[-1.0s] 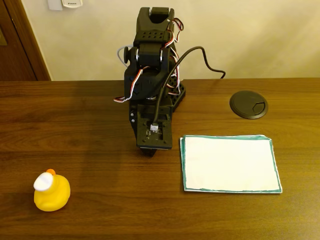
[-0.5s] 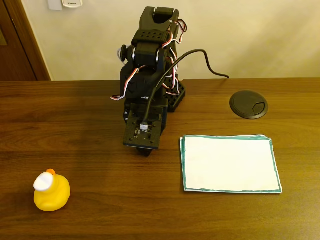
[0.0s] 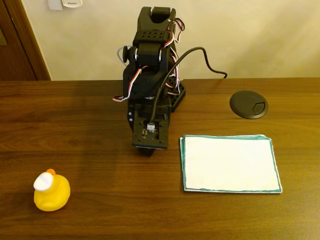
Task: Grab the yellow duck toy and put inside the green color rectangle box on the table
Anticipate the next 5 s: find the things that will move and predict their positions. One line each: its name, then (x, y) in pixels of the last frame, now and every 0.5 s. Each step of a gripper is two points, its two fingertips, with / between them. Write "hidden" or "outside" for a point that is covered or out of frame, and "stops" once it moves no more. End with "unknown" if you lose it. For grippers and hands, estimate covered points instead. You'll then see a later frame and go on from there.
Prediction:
yellow rubber duck: (52, 191) (52, 191) (52, 191) (52, 191) (52, 191) (57, 193) (102, 178) (185, 152) (230, 148) (234, 155) (233, 157)
gripper: (150, 152)/(150, 152) (138, 148)/(116, 145) (95, 157)/(57, 149) (69, 159)/(34, 145) (60, 198)/(29, 183) (61, 202)/(47, 192) (101, 176)/(94, 173) (200, 148)/(194, 149) (240, 147)/(234, 149) (246, 152)/(227, 157) (213, 145)/(183, 150)

